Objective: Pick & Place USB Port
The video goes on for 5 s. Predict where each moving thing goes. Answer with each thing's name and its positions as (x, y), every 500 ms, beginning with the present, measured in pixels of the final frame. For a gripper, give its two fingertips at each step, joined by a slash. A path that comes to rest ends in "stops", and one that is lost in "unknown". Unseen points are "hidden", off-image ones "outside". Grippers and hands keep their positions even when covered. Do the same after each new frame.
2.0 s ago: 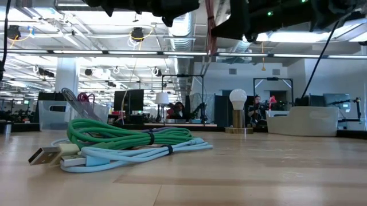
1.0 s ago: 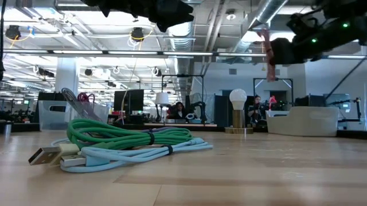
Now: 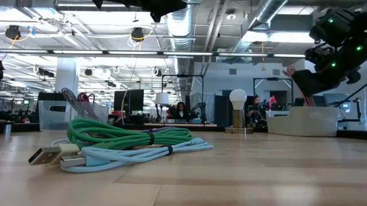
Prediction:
robot's left gripper: (186, 4)/outside (186, 5)/outside (186, 6)/outside (186, 6)/outside (182, 8)/(180, 1) outside outside outside outside outside outside
robot's right gripper: (306, 94)/(306, 94) (308, 99)/(308, 99) (306, 100)/(308, 99) (305, 96)/(307, 96) (265, 49)/(266, 50) (264, 43)/(264, 44) (263, 40)/(263, 41) (238, 47)/(237, 48) (215, 69)/(213, 70) (199, 91)/(193, 89) (167, 94)/(165, 91)

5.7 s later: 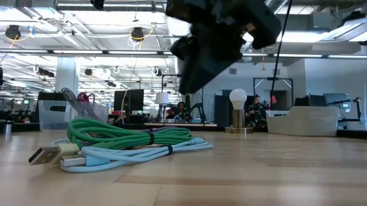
green USB cable: (129, 136) (129, 136) (130, 139) (134, 137) (140, 120) (145, 94) (158, 68) (210, 56) (252, 67) (275, 83) (284, 90)
robot's right gripper: (190, 92)/(183, 93) (175, 101)/(169, 102) (175, 142)/(169, 140) (170, 132)/(170, 132) (173, 108)/(173, 108) (173, 98)/(173, 98) (173, 62)/(173, 62) (223, 51)/(223, 51) (263, 66)/(263, 66) (282, 82)/(282, 82) (292, 88)/(292, 88)

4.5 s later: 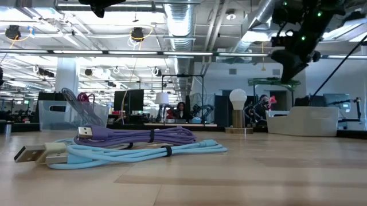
green USB cable: (275, 83) (284, 90) (288, 92) (291, 93) (295, 96) (297, 105) (298, 112) hidden hidden hidden hidden
robot's right gripper: (282, 82)/(282, 82) (292, 88)/(292, 88) (297, 90)/(297, 90) (298, 90)/(298, 90) (302, 91)/(302, 91) (304, 101)/(304, 101) (304, 107)/(305, 106) (298, 106)/(300, 104) (282, 62)/(282, 62) (273, 38)/(273, 38) (276, 8)/(276, 8)

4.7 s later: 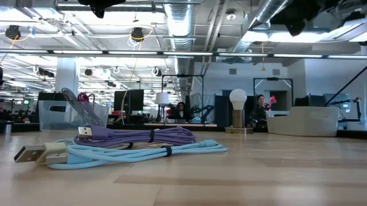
purple USB cable: (135, 136) (135, 136) (135, 136) (135, 136) (135, 136) (135, 136) (136, 135) (137, 132) (135, 132) (135, 127) (164, 105)
robot's right gripper: (270, 23)/(270, 23) (281, 2)/(281, 2) (281, 2)/(281, 2) (275, 9)/(275, 9) (256, 24)/(254, 27) (230, 48)/(225, 56) (214, 88)/(208, 93) (196, 120)/(191, 122) (190, 142)/(186, 142) (187, 141)/(186, 141) (201, 102)/(201, 102)

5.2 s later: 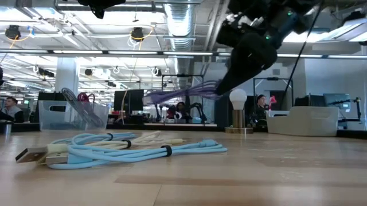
purple USB cable: (183, 94) (226, 82) (265, 76) (277, 70) (283, 75) (291, 81) (310, 104) (307, 108) (307, 113) hidden hidden
robot's right gripper: (215, 94)/(215, 95) (253, 83)/(253, 83) (290, 74)/(291, 74) (298, 66)/(299, 66) (307, 66)/(307, 66) (308, 78)/(309, 78) (329, 97)/(329, 97) (319, 102)/(320, 101) (317, 105)/(320, 104) (305, 104)/(310, 102) (249, 76)/(252, 77)

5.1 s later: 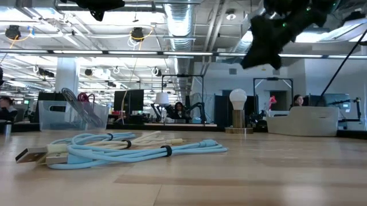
light blue USB cable: (137, 154) (137, 154) (137, 154) (137, 154) (137, 154) (139, 154) (146, 142) (159, 112) (190, 75) (230, 49) (261, 37)
robot's right gripper: (241, 66)/(243, 69) (225, 27)/(225, 32) (209, 42)/(206, 46) (210, 104)/(202, 108) (219, 127)/(205, 132) (219, 157)/(207, 157) (213, 165)/(212, 165) (204, 104)/(204, 104) (222, 61)/(221, 61) (255, 26)/(255, 26) (291, 31)/(291, 31)

